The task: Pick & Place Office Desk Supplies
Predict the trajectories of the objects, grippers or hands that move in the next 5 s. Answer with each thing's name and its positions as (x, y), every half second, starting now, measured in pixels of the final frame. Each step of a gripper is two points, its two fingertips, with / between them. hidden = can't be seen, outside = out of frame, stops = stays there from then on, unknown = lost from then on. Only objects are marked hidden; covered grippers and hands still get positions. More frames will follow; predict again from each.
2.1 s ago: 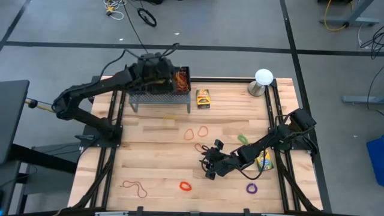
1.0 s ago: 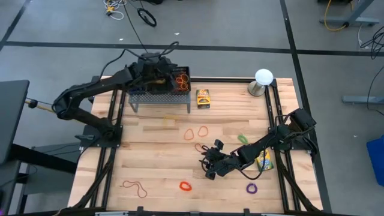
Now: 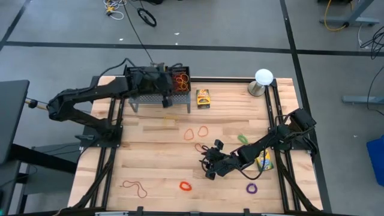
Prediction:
robot's left gripper: (179, 83)/(180, 87) (179, 106)/(179, 106) (175, 130)/(175, 131) (170, 148)/(170, 148) (173, 156)/(172, 156) (180, 162)/(179, 163) (185, 165)/(185, 165) (184, 178)/(184, 179) (185, 174)/(183, 178) (185, 174)/(183, 178) (184, 170)/(183, 173)
robot's right gripper: (199, 161)/(202, 154) (199, 161)/(202, 154) (199, 161)/(202, 154) (199, 161)/(202, 154) (199, 160)/(201, 153) (196, 157)/(198, 150) (201, 174)/(201, 173) (203, 179)/(203, 178) (192, 184)/(192, 178) (191, 186)/(191, 181) (192, 184)/(192, 184)

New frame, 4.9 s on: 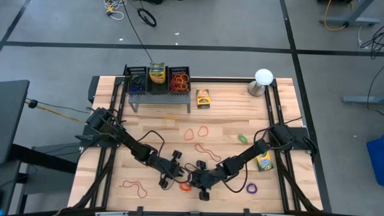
thick orange-red hair tie: (185, 187) (204, 176) (212, 178) (213, 179) (213, 178) (212, 177) (208, 173) (197, 170) (185, 167) (185, 167) (179, 148)
robot's left gripper: (185, 171)/(184, 174) (176, 163)/(176, 165) (175, 159)/(175, 162) (175, 160)/(175, 162) (175, 160)/(175, 162) (179, 157)/(179, 159) (175, 159)/(175, 159) (180, 160)/(178, 164) (187, 161)/(185, 168) (186, 167)/(185, 168) (180, 147)/(180, 148)
robot's right gripper: (190, 185)/(190, 184) (202, 168)/(202, 168) (215, 170)/(215, 169) (218, 178)/(219, 170) (216, 184)/(214, 178) (214, 181)/(213, 179) (206, 178)/(206, 177) (191, 174)/(191, 174) (187, 171)/(187, 171) (186, 171)/(186, 170) (195, 170)/(194, 163)

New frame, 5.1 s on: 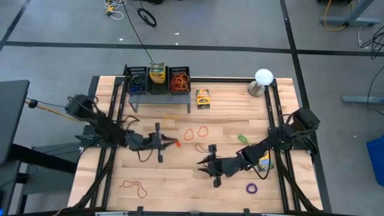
thick orange-red hair tie: (178, 143) (160, 108) (144, 87) (138, 80) (139, 80) stops
robot's left gripper: (178, 140)/(178, 141) (160, 106)/(160, 106) (138, 79)/(139, 80) (135, 78)/(136, 78) (136, 79)/(138, 81) (130, 80)/(134, 85) (150, 102)/(150, 103) (168, 135)/(168, 136) (176, 143)/(176, 144) (181, 142)/(181, 143) (182, 141)/(182, 141)
robot's right gripper: (198, 168)/(197, 163) (199, 162)/(199, 162) (199, 162)/(199, 162) (199, 162)/(199, 162) (199, 162)/(199, 162) (199, 162)/(199, 162) (197, 157)/(197, 157) (198, 155)/(198, 155) (203, 148)/(204, 145) (205, 133)/(209, 130) (206, 127)/(209, 124)

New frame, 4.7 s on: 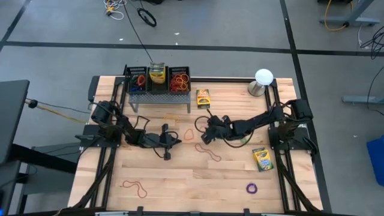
thin orange rubber band: (203, 131) (203, 131) (203, 131) hidden (197, 113) (189, 98) (179, 80) stops
robot's left gripper: (182, 141)/(182, 142) (179, 136)/(179, 136) (172, 133)/(172, 133) (176, 135)/(176, 135) (176, 136)/(176, 137) (175, 139)/(176, 140) (176, 140)/(176, 140) (176, 140)/(176, 140) (176, 140)/(176, 140) (176, 140)/(176, 140) (182, 146)/(182, 146)
robot's right gripper: (206, 128)/(210, 125) (206, 128)/(209, 126) (206, 127)/(206, 126) (205, 126)/(205, 126) (199, 115)/(199, 115) (191, 79)/(191, 79) (184, 75)/(184, 75) (180, 76)/(184, 72) (184, 86)/(184, 86) (195, 118)/(195, 118) (199, 133)/(199, 132)

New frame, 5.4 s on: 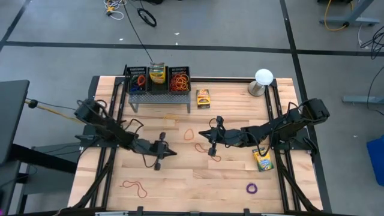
long red rubber band: (135, 188) (135, 188) (135, 188) (135, 188) (135, 188) (135, 188) (136, 189) (139, 189) (152, 188) (167, 183) (182, 172)
robot's left gripper: (177, 154)/(177, 154) (163, 167)/(163, 167) (154, 181)/(154, 181) (146, 186)/(146, 187) (140, 186)/(140, 186) (136, 182)/(136, 185) (134, 181)/(133, 186) (135, 186)/(135, 186) (150, 182)/(150, 182) (174, 177)/(174, 177) (182, 166)/(182, 166)

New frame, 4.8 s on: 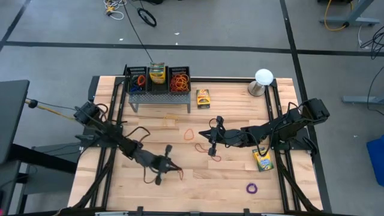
long red rubber band: (181, 174) (183, 169) (184, 162) (184, 162) (184, 161) (185, 161) (183, 144) (179, 104) (177, 91) (176, 84) (176, 80)
robot's left gripper: (181, 170)/(181, 170) (183, 164)/(183, 164) (184, 158)/(184, 158) (184, 157)/(184, 157) (184, 157)/(184, 157) (178, 156)/(178, 161) (166, 147)/(166, 151) (169, 139)/(169, 139) stops
robot's right gripper: (199, 133)/(199, 132) (199, 133)/(199, 132) (197, 149)/(197, 149) (183, 165)/(186, 156) (182, 160)/(184, 154) (184, 160)/(184, 159) (183, 150)/(183, 150) (176, 108)/(176, 108) (178, 74)/(178, 74) (178, 75)/(179, 74) (176, 77)/(182, 72)

